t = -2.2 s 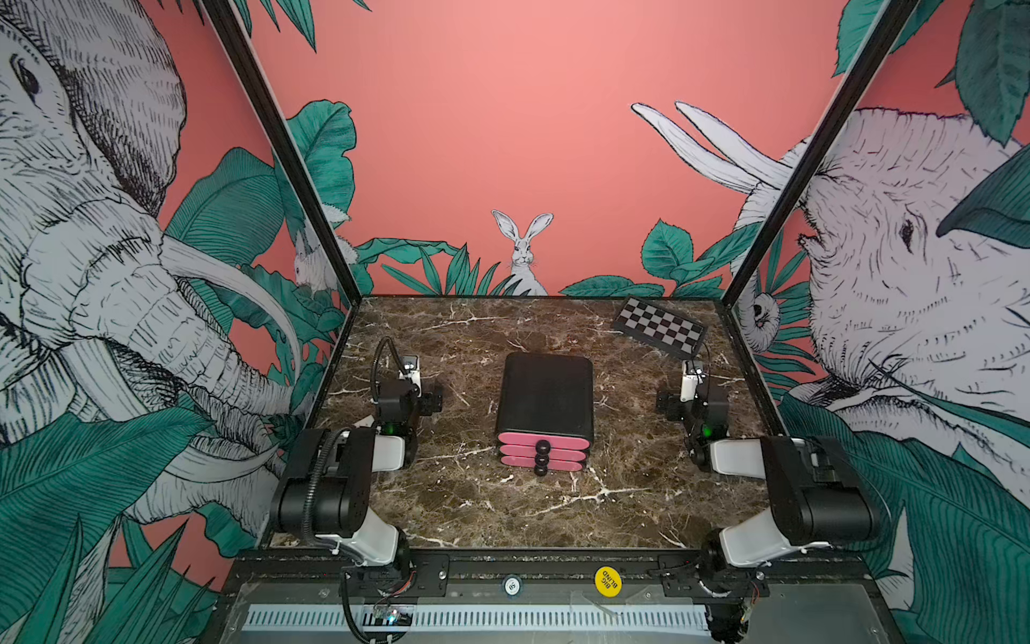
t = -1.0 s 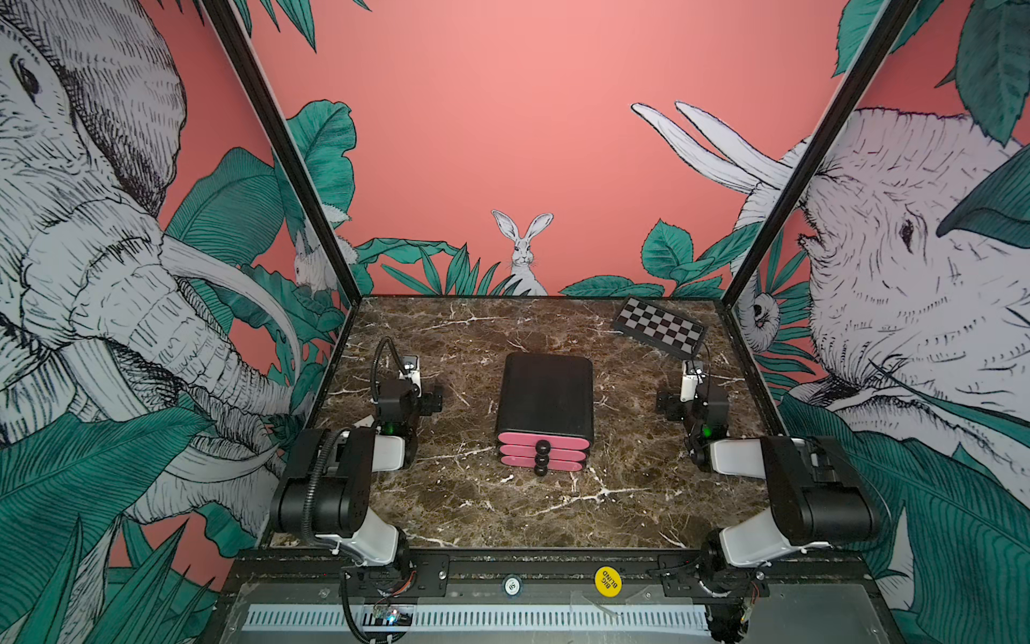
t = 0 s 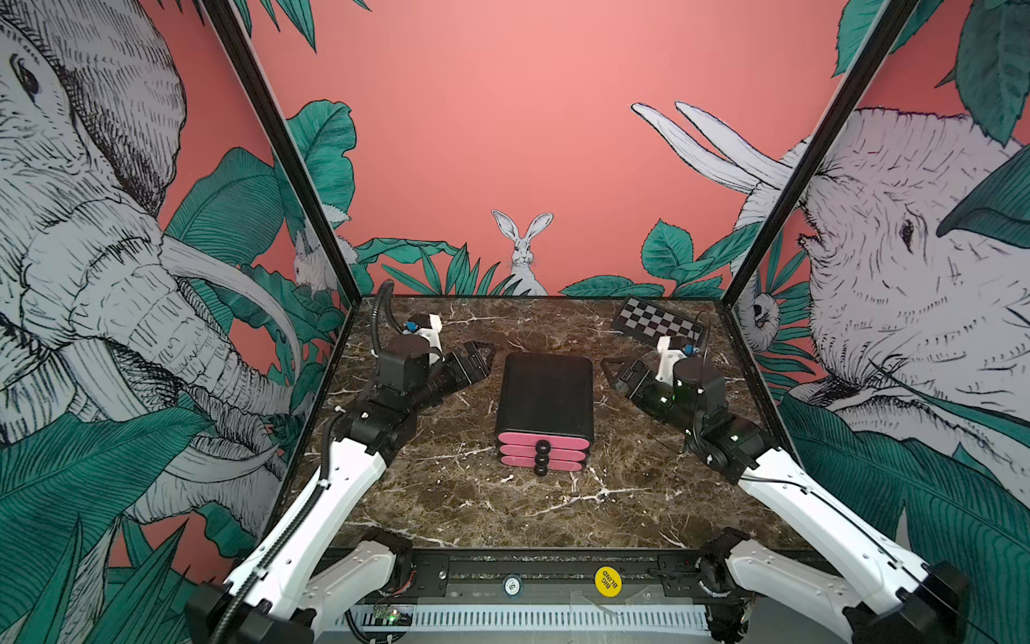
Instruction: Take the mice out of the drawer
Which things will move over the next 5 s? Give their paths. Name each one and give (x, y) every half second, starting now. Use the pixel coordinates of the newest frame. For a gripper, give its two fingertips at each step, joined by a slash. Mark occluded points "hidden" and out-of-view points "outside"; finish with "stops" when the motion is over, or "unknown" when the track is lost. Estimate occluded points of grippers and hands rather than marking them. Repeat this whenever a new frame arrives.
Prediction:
black drawer cabinet: (546, 411) (546, 411) (546, 411) (545, 382) (544, 353) (540, 333) (541, 343) (550, 362) (547, 369) (532, 369) (518, 369)
pink drawer with black knob: (546, 401) (546, 401) (546, 401) (545, 371) (544, 341) (540, 322) (541, 331) (552, 349) (550, 355) (535, 355) (521, 354)
left gripper: (480, 343)/(492, 354) (481, 367)/(494, 380) (507, 394)/(512, 404) (516, 358)/(518, 369) (526, 321)/(524, 333) (527, 299)/(524, 313) (525, 321)/(523, 334) (522, 326)/(520, 340) (517, 324)/(516, 338) (510, 330)/(509, 343) (503, 336)/(502, 349)
right gripper: (605, 361)/(608, 378) (603, 359)/(607, 377) (597, 391)/(595, 404) (582, 360)/(579, 373) (568, 330)/(563, 342) (557, 312)/(552, 325) (555, 315)/(553, 329) (580, 321)/(579, 336) (584, 324)/(582, 338) (561, 325)/(559, 339) (539, 326)/(537, 339)

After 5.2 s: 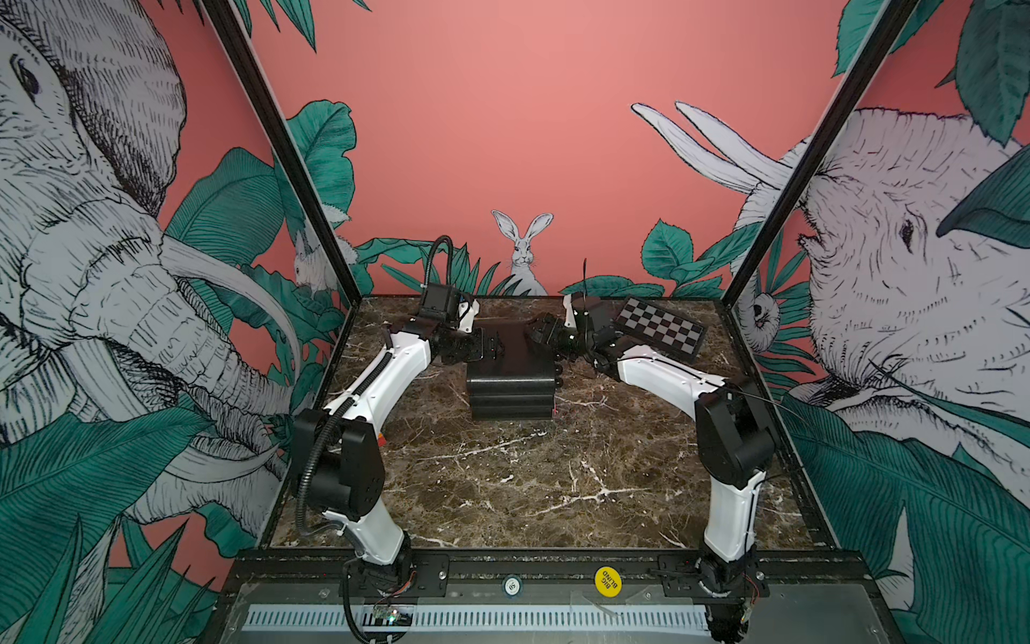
pink drawer with black knob: (515, 354) (509, 353) (507, 353) (507, 353) (507, 353) (507, 353) (539, 354) (563, 355) stops
pale pink computer mouse: hidden hidden hidden hidden hidden hidden hidden (546, 361) (552, 363) (566, 365) (574, 365)
left gripper: (500, 338)/(499, 351) (491, 324)/(489, 338) (518, 318)/(515, 331) (541, 322)/(539, 333) stops
right gripper: (530, 327)/(528, 340) (555, 318)/(559, 332) (556, 331)/(562, 345) (549, 345)/(552, 356) (549, 348)/(550, 354) (550, 349)/(550, 354) (578, 351)/(578, 356) (599, 354)/(599, 359) (604, 357)/(604, 362) stops

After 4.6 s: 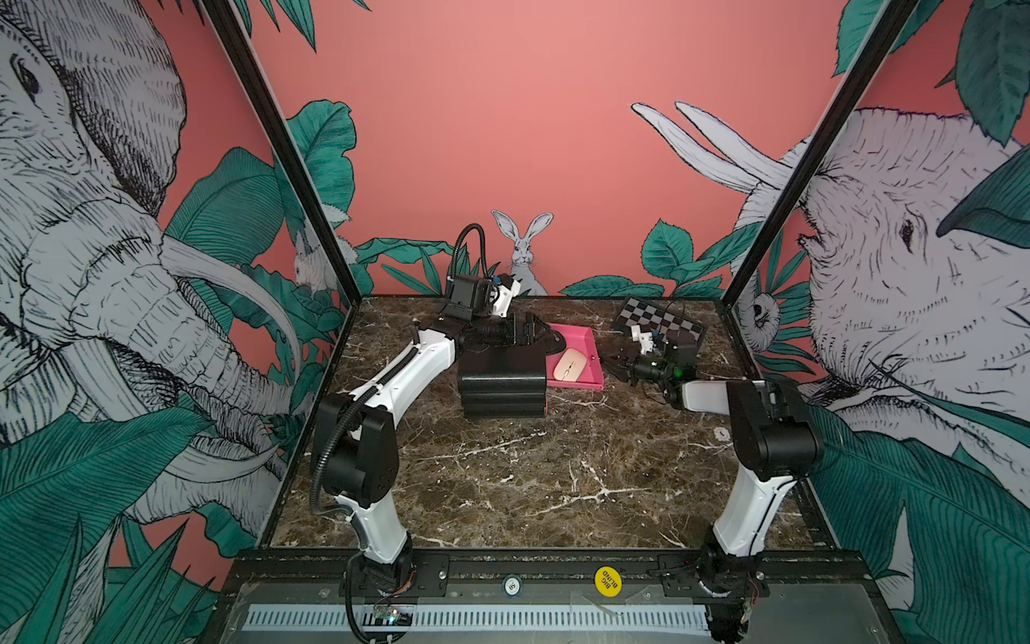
pale pink computer mouse: (570, 365) (575, 365) (576, 367) (576, 367) (575, 368) (575, 368) (575, 367) (581, 359) (610, 363) (660, 405) (665, 425)
right gripper: (605, 357)/(605, 362) (608, 356)/(610, 367) (626, 314)/(624, 328) (607, 321)/(609, 338) (579, 347)/(589, 365) (569, 356)/(585, 372) (567, 358)/(585, 372) (571, 351)/(592, 364) (599, 356)/(620, 368) (647, 397)/(671, 410) (652, 419)/(678, 429)

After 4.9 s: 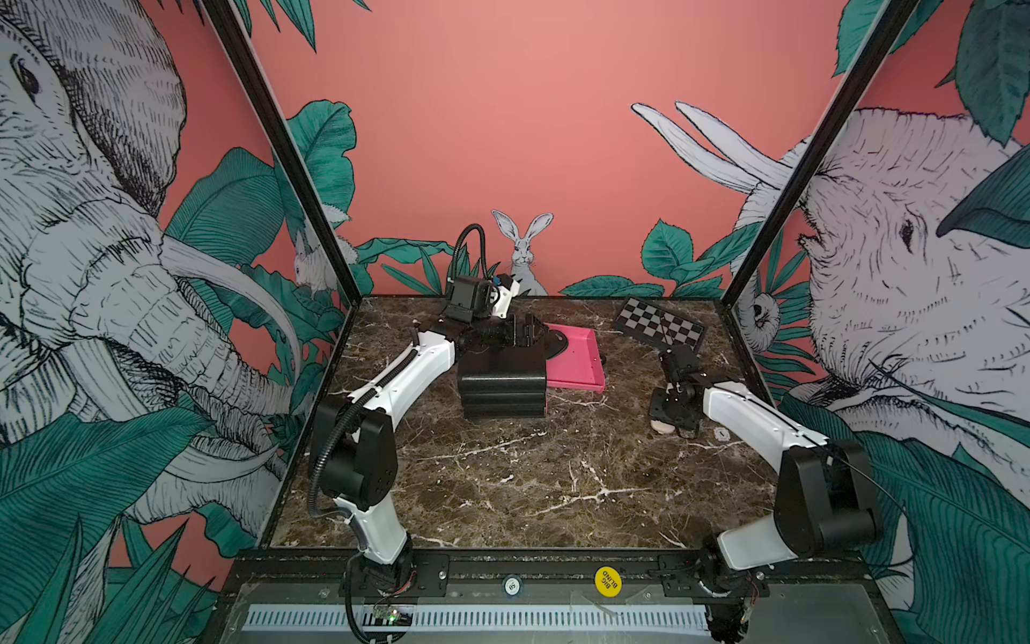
pale pink computer mouse: (666, 419) (661, 451) (652, 475) stops
right gripper: (653, 412)/(679, 423) (649, 448)/(673, 452) (640, 475)/(665, 477) (640, 478)/(668, 480) (641, 478)/(669, 480) (644, 472)/(676, 475) (616, 372)/(636, 383) (571, 346)/(590, 360) (559, 341)/(581, 356) stops

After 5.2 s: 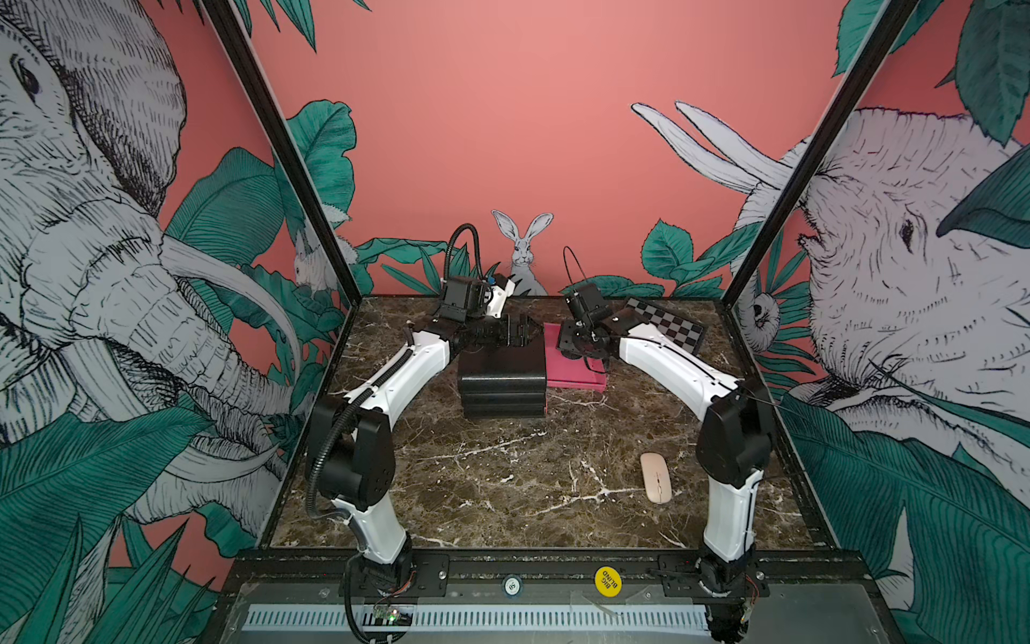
black computer mouse: (573, 341) (612, 377) (621, 450) (614, 474) stops
left gripper: (539, 327)/(538, 336) (538, 325)/(536, 335) (537, 325)/(535, 334) (536, 324)/(534, 333) (536, 324)/(534, 333) (536, 324)/(534, 333) (536, 324)/(534, 333) (531, 321)/(529, 331) (525, 317)/(523, 328) (470, 316)/(468, 327) (470, 329)/(469, 340)
right gripper: (562, 338)/(584, 348) (600, 375)/(623, 380) (609, 451)/(632, 453) (602, 475)/(626, 475) (600, 478)/(626, 478) (599, 478)/(626, 478) (596, 478)/(629, 478) (607, 432)/(632, 437) (621, 375)/(636, 386) (592, 369)/(597, 382) (626, 362)/(627, 375)

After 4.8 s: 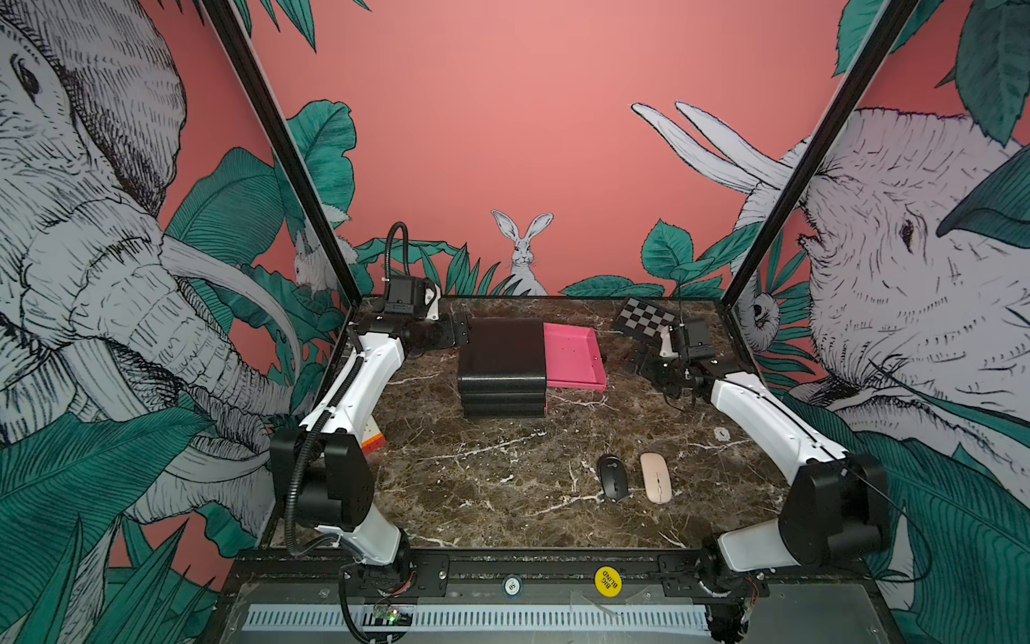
pink drawer with black knob: (571, 357) (571, 357) (558, 351) (530, 351) (526, 351) (526, 351) (523, 351) (506, 351) stops
left gripper: (468, 327)/(467, 338) (475, 333)/(473, 345) (480, 333)/(480, 345) (484, 333)/(484, 345) (484, 331)/(484, 343) (484, 330)/(484, 341) (485, 330)/(485, 341) (487, 327)/(487, 338) (476, 317)/(475, 330) (513, 314)/(510, 326) (533, 312)/(530, 324)
right gripper: (634, 357)/(636, 372) (610, 370)/(610, 382) (597, 354)/(599, 365) (566, 343)/(566, 353) (563, 338)/(563, 349) (563, 343)/(563, 354) (561, 356)/(561, 367) (552, 356)/(552, 369) (587, 345)/(587, 357) (578, 342)/(586, 362) (573, 341)/(586, 364)

